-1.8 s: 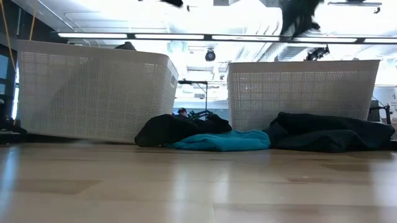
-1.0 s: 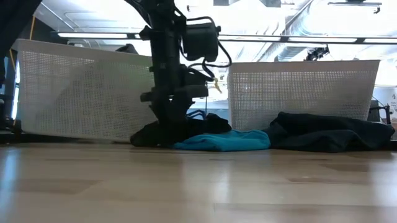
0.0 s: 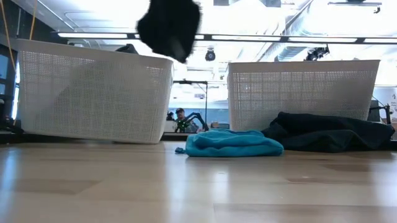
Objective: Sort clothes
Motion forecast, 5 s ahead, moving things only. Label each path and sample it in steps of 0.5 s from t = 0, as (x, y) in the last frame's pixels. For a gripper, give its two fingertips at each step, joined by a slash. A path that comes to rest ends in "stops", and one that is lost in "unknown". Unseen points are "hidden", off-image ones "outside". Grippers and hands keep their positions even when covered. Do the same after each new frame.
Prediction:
black garment: (169, 22) (102, 56) hidden hidden hidden hidden hidden (133, 56) hidden hidden hidden
white mesh basket: (94, 94) (94, 94) (93, 95) (92, 95) (91, 95) (97, 92) (102, 93) stops
robot's left gripper: outside (113, 34)/(113, 34) (110, 89)/(110, 89) (120, 51)/(125, 49) (108, 94)/(112, 94) (125, 82)/(126, 82) (150, 47)/(151, 46) (126, 50)/(128, 50) (123, 47)/(132, 43) (121, 85)/(126, 84) (126, 65)/(130, 63)
robot's right gripper: outside outside outside outside outside outside outside (328, 37)/(329, 57) (327, 74)/(331, 85) (324, 76)/(329, 90) (318, 70)/(324, 86)

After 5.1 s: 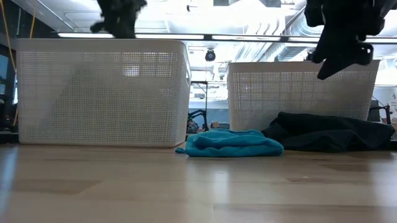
teal garment: (232, 144) (232, 144) (231, 144) (221, 144) (229, 136) (263, 51) hidden hidden hidden hidden hidden
large dark navy garment: (327, 133) (327, 133) (326, 135) (326, 134) (326, 134) (326, 134) (326, 134) (326, 135) (325, 136) (324, 136) (311, 136)
robot's left gripper: (131, 51)/(135, 49) (146, 4)/outside (148, 2)/outside (148, 7)/(152, 2) (148, 7)/(151, 2) (148, 9)/(152, 5) (158, 17)/(160, 14) (159, 18)/(160, 14) (164, 12)/(165, 8) (164, 10)/(166, 5) outside
robot's right gripper: (315, 72)/(320, 86) (316, 112)/(325, 108) (289, 140)/(295, 144) (224, 130)/(229, 135) (231, 163)/(231, 162) (249, 17)/(249, 17) (297, 86)/(298, 86) (293, 117)/(304, 119) (279, 57)/(289, 64) (321, 68)/(330, 76) (322, 171)/(330, 173)

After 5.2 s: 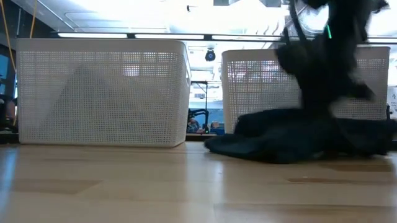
large dark navy garment: (302, 136) (210, 19) (204, 11) (194, 8) (162, 25) (131, 42) (112, 53) hidden hidden hidden hidden
white mesh basket: (103, 93) (103, 93) (103, 93) (103, 93) (103, 93) (103, 93) (103, 93) (104, 93) (110, 95) (114, 96) (114, 96)
robot's left gripper: outside outside outside outside (146, 60)/(146, 59) (112, 105)/(119, 101) (130, 52)/(133, 39) (102, 18)/outside (103, 59)/(102, 51) (90, 32)/(87, 18) (97, 26)/(96, 14)
robot's right gripper: (309, 140)/(310, 141) (238, 5)/(238, 5) outside outside outside outside/(242, 0) (336, 92)/(344, 92) (296, 47)/(303, 53) (255, 24)/(261, 31) (344, 67)/(348, 68) (332, 71)/(338, 71)

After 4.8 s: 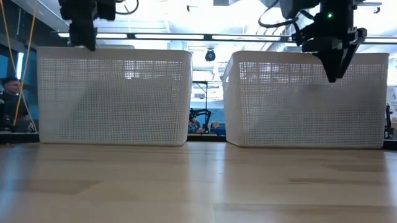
white mesh basket: (114, 96) (114, 96) (114, 96) (105, 96) (101, 96) stops
robot's left gripper: (93, 52)/(93, 42) (157, 0)/outside (199, 66)/(202, 61) (175, 61)/(177, 59) (166, 29)/(169, 25) (145, 16)/(148, 10) (139, 11)/(143, 4) outside outside outside outside
robot's right gripper: (334, 88)/(340, 84) (274, 22)/(279, 28) (248, 10)/(254, 16) (232, 19)/(238, 27) (222, 74)/(230, 77) outside outside outside (343, 21)/(343, 21) (330, 44)/(330, 44) (316, 61)/(316, 61)

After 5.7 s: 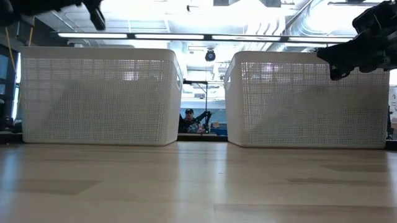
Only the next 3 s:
robot's left gripper: outside outside (102, 40)/(102, 40) (97, 55)/(97, 55) (93, 47)/(93, 47) (89, 44)/(89, 44) (88, 44)/(88, 44)

